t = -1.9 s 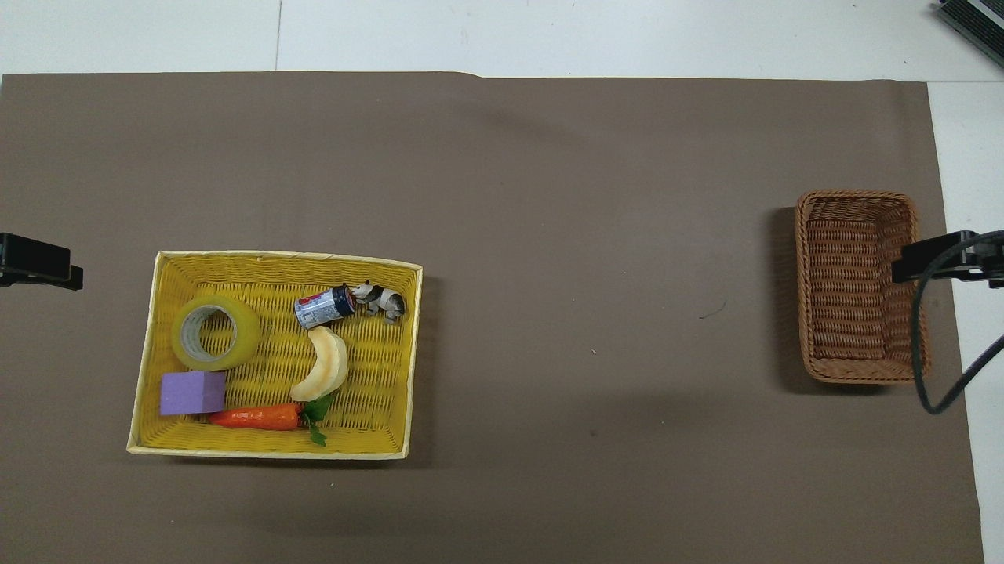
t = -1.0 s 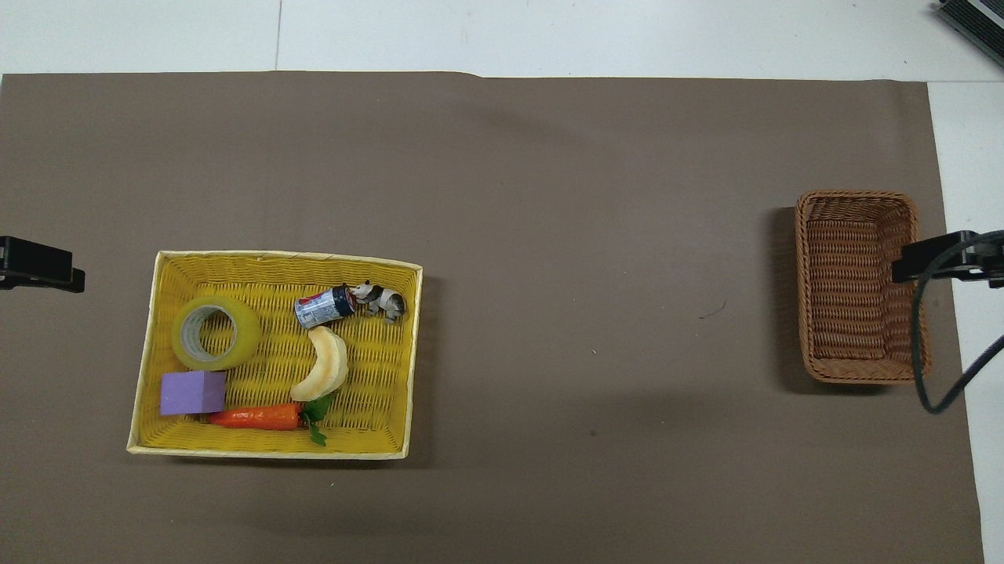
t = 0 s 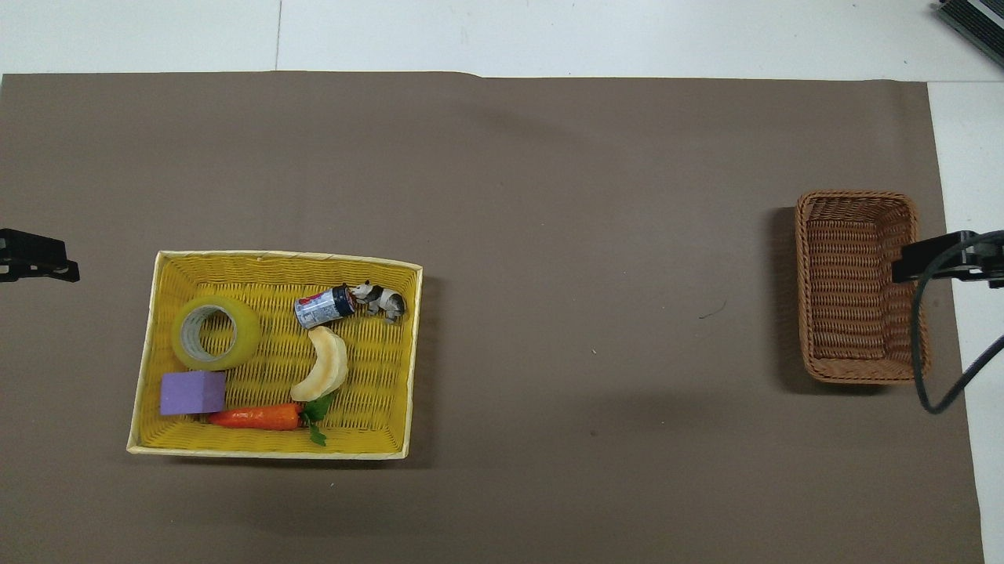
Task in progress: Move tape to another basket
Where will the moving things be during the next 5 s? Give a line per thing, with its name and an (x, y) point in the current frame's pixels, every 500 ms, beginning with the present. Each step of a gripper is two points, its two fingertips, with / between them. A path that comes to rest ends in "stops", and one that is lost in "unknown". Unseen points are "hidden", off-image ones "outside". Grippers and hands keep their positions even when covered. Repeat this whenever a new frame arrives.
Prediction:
yellow tape roll: (216, 332) (216, 332) (216, 332) (216, 332) (216, 332) (216, 332) (216, 332) (216, 318) (181, 281) (156, 258) (152, 254)
robot's left gripper: (69, 271)/outside (102, 267)/(34, 307) (157, 282)/(99, 317) (175, 291)/(123, 331) (195, 311)/(150, 346) (209, 328)/(167, 359) (208, 344)/(185, 362) (196, 334)/(184, 342) (154, 293)/(140, 301) (130, 271)/(114, 277) (123, 260)/(106, 261)
robot's right gripper: (991, 276)/(900, 271) (991, 276)/(900, 271) (991, 276)/(900, 271) (991, 276)/(900, 271) (991, 276)/(900, 271) (991, 276)/(900, 271) (991, 276)/(900, 271) (991, 276)/(900, 271) (991, 276)/(900, 271) (980, 280)/(890, 278) (855, 243)/(776, 254)

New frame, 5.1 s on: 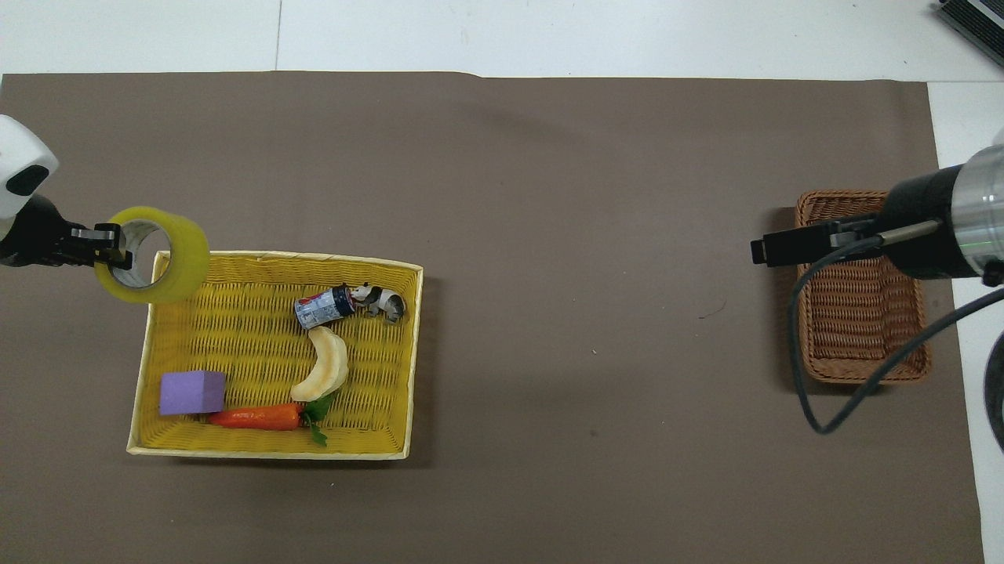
yellow tape roll: (152, 254) (194, 283) (314, 280) (360, 284) (403, 297) (440, 300) (447, 297) (492, 298) (628, 277) (787, 280) (870, 306)
robot's left gripper: (125, 260)/(108, 261) (166, 286)/(150, 286) (289, 282)/(276, 282) (337, 283)/(323, 282) (393, 296)/(379, 294) (409, 296)/(395, 296) (419, 285)/(399, 287) (395, 262)/(339, 271) (297, 240)/(237, 251) (193, 242)/(116, 246) (125, 263)/(38, 268)
robot's right gripper: (829, 239)/(753, 250) (613, 243)/(545, 252) (461, 280)/(390, 286) (456, 274)/(389, 268) (458, 259)/(392, 249) (458, 260)/(404, 254) (462, 259)/(423, 255) (488, 266)/(450, 261) (656, 254)/(629, 251) (835, 273)/(816, 271) (932, 313)/(911, 316)

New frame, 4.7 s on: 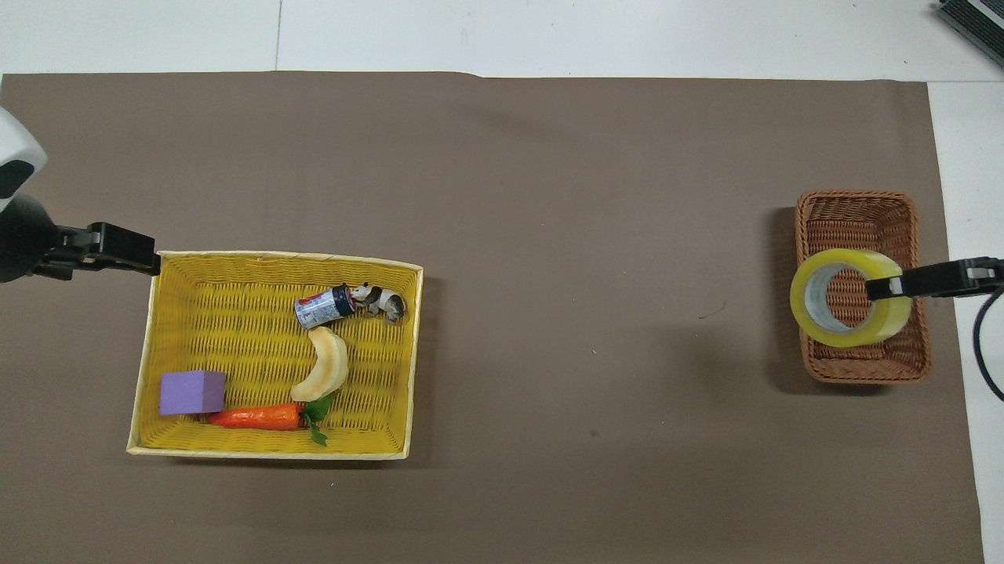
yellow tape roll: (850, 298) (889, 314) (870, 310) (867, 304) (870, 300) stops
robot's left gripper: (152, 264)/(69, 269) (123, 263)/(36, 264) (123, 263)/(37, 264) (121, 263)/(34, 264) (120, 263)/(34, 264) (120, 263)/(34, 264) (120, 263)/(34, 264) (120, 263)/(33, 264) (120, 263)/(33, 264) (120, 261)/(34, 263) (118, 255)/(29, 261)
robot's right gripper: (889, 290)/(869, 290) (933, 309)/(912, 312) (903, 303)/(890, 305) (891, 301)/(881, 303) (931, 268)/(911, 272) (983, 196)/(927, 202) (932, 223)/(859, 213) (932, 275)/(852, 245) (969, 316)/(882, 291) (985, 301)/(894, 283) (986, 293)/(894, 283)

